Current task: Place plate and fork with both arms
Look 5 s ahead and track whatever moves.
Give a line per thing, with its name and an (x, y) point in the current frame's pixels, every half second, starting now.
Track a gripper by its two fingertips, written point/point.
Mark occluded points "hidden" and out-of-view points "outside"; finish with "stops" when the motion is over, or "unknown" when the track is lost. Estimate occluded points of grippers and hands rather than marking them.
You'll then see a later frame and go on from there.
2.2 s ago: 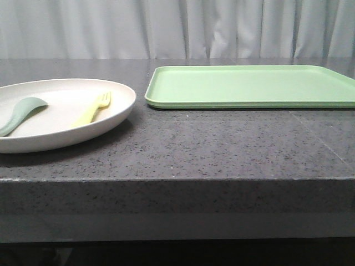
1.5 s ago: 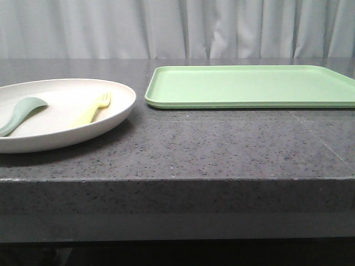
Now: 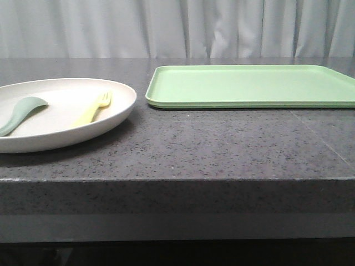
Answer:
cream round plate: (57, 114) (57, 114) (57, 114) (57, 114) (57, 114) (57, 114) (57, 114) (56, 105) (54, 85) (129, 66) (230, 55)
yellow plastic fork: (93, 109) (93, 109) (93, 109) (93, 109) (93, 109) (93, 109) (93, 109) (90, 103) (84, 90) (161, 70) (265, 57)
grey-green plastic spoon: (21, 114) (21, 114) (21, 114) (21, 114) (21, 114) (21, 114) (21, 114) (20, 103) (17, 78) (95, 62) (199, 55)
robot's left gripper: outside outside outside outside outside outside outside outside outside (13, 17)/(15, 16) (155, 20)/(157, 20)

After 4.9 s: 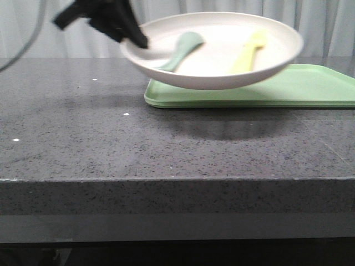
cream round plate: (212, 50) (260, 68) (265, 78) stops
yellow plastic fork: (248, 52) (290, 71) (290, 79) stops
grey-green plastic spoon: (182, 51) (232, 67) (240, 76) stops
robot's left gripper: (137, 17)/(138, 16) (193, 37)/(195, 36) (187, 40)/(199, 32) (182, 14)/(198, 3) outside outside outside outside outside stops
robot's right gripper: outside outside outside outside outside outside outside outside outside (257, 46)/(292, 54) (266, 70)/(301, 73)

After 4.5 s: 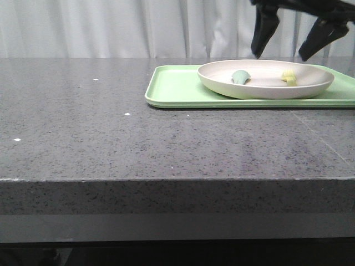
yellow plastic fork: (290, 79) (290, 79) (290, 78) (288, 75) (287, 73) (294, 34) hidden hidden hidden (340, 80) (344, 82)
robot's right gripper: (257, 46)/(292, 54) (266, 70)/(301, 74) (271, 77)/(292, 80) (277, 77)/(286, 78) (276, 67)/(281, 67) (282, 35)/(287, 36) outside outside (336, 67)/(341, 67) (328, 76)/(333, 77) (331, 78)/(345, 79)

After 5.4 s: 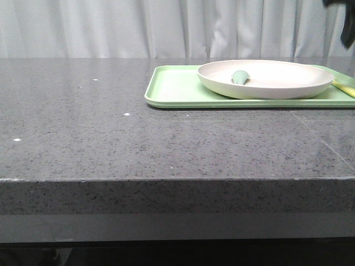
robot's right gripper: (339, 36)/outside outside outside outside outside outside outside outside outside outside outside

